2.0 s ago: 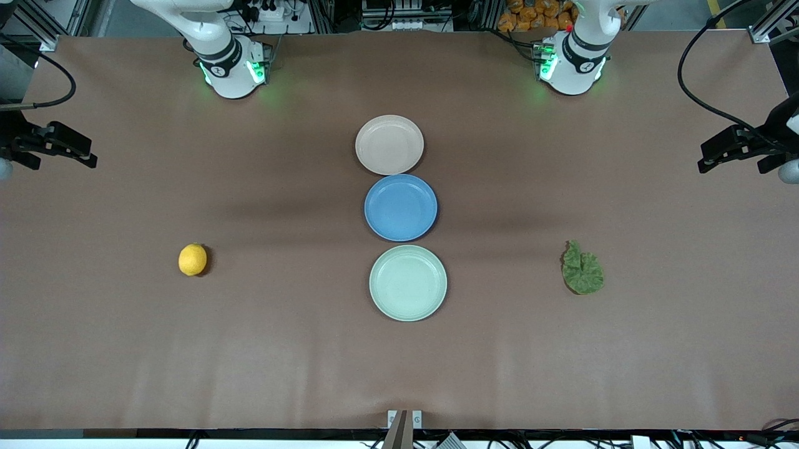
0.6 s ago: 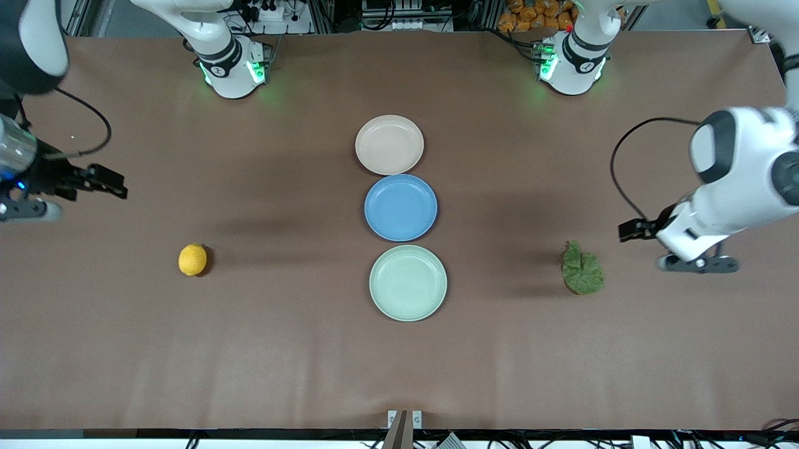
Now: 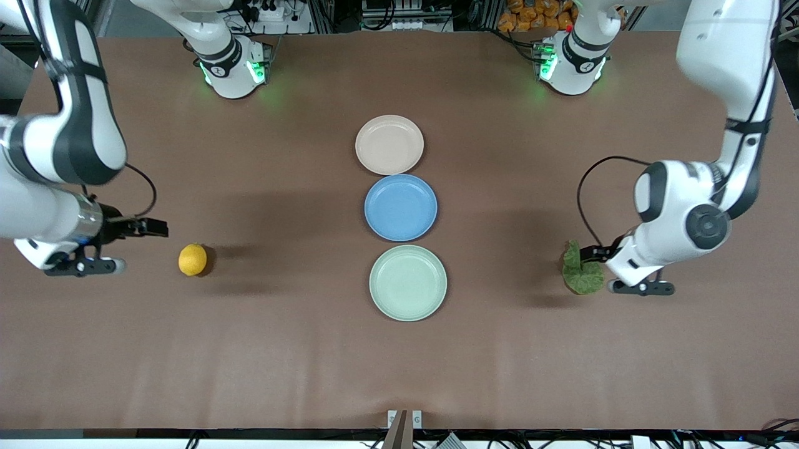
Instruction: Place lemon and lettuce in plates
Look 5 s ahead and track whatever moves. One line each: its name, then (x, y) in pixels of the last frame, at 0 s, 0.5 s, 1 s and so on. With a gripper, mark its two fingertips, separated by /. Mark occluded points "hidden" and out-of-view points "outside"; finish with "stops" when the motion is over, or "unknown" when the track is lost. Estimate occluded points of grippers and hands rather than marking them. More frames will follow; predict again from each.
yellow lemon: (192, 259) (192, 259) (192, 259) (192, 259) (192, 259) (190, 260) (187, 261) (181, 247) (190, 234) (206, 227) (232, 221)
green lettuce leaf: (582, 269) (582, 269) (583, 270) (585, 273) (585, 277) (551, 285) (461, 280) (425, 275) (421, 280) stops
robot's left gripper: (586, 259)/(622, 261) (569, 263)/(602, 264) (569, 265)/(595, 265) (574, 267)/(585, 267) (581, 274)/(583, 274) (544, 279)/(545, 279) (456, 273)/(458, 273) (418, 271)/(420, 271) (408, 278)/(424, 273) (429, 284)/(462, 275) (513, 283)/(553, 272)
robot's right gripper: (125, 233)/(164, 231) (149, 256)/(184, 252) (158, 261)/(191, 257) (168, 256)/(201, 253) (174, 257)/(205, 255) (182, 261)/(205, 261) (181, 262)/(203, 260) (175, 251)/(197, 249) (186, 235)/(209, 231) (198, 230)/(221, 227) (224, 223)/(248, 222)

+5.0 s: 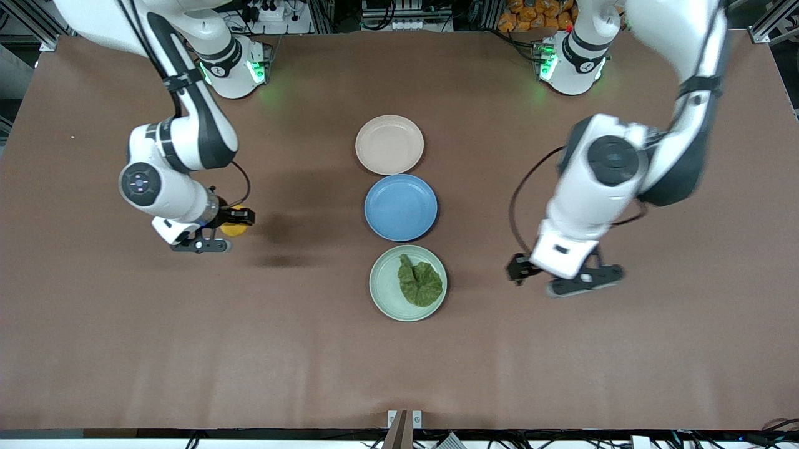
yellow lemon: (233, 221) (266, 206) (314, 183) (362, 146) (379, 138) (387, 141) (394, 144) stops
robot's left gripper: (519, 282)/(559, 272) (600, 258)/(647, 252) (641, 224)/(691, 219) (665, 193)/(716, 188) (665, 175)/(716, 171) (666, 161)/(717, 157) (668, 162)/(720, 159) (669, 163)/(722, 161) stops
robot's right gripper: (225, 222)/(250, 222) (258, 205)/(282, 209) (303, 181)/(326, 188) (358, 137)/(380, 144) (379, 132)/(400, 140) (384, 133)/(406, 143) (370, 143)/(397, 157) (330, 184)/(359, 199) (273, 219)/(305, 230) (217, 242)/(251, 247) (158, 248)/(194, 248)

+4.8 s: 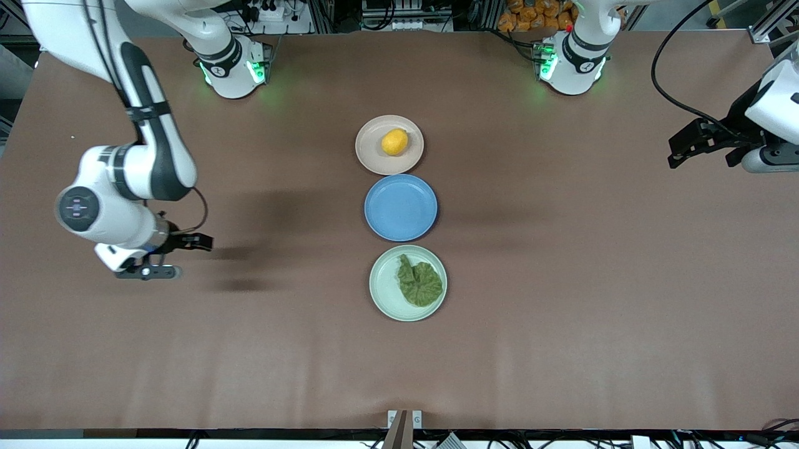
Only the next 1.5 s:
robot's right gripper: (174, 248)/(209, 248) (127, 235)/(165, 234) (62, 197)/(109, 195) (31, 183)/(83, 181)

